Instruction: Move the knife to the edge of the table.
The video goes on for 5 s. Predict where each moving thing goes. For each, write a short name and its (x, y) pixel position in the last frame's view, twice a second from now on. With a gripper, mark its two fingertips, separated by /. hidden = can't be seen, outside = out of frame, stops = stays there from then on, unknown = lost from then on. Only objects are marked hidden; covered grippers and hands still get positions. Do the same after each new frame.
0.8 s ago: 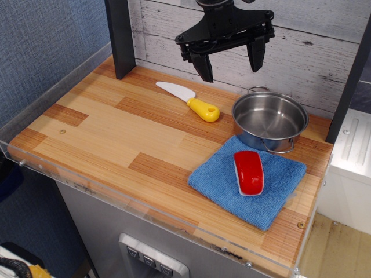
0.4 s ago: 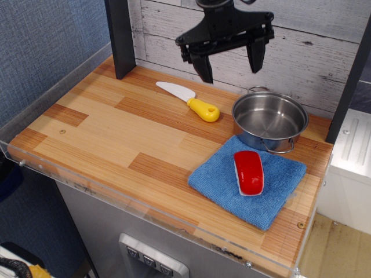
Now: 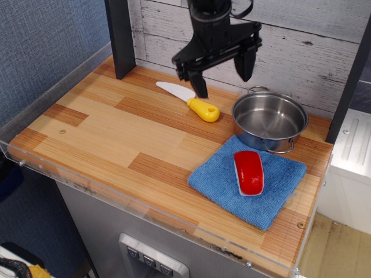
toy knife with yellow handle: (189, 101) (189, 101) (189, 101) (189, 101) (189, 101) (193, 99) (193, 89) (161, 76) (98, 80) (60, 94) (70, 113)
black robot gripper: (204, 97)/(246, 81) (200, 105)/(235, 84) (197, 111)/(226, 90) (197, 116)/(222, 98) (198, 120)/(217, 106) (201, 117)/(217, 106) (199, 107)/(216, 95) (163, 99)/(184, 86) (96, 105)/(122, 91) (56, 119)/(84, 104) (66, 137)/(93, 124)

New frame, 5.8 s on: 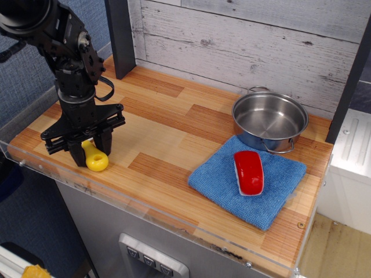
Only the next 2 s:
black robot gripper: (82, 166)/(106, 155) (79, 170)/(112, 154) (78, 154)/(117, 137) (79, 133)/(120, 115) (79, 111)/(124, 93)

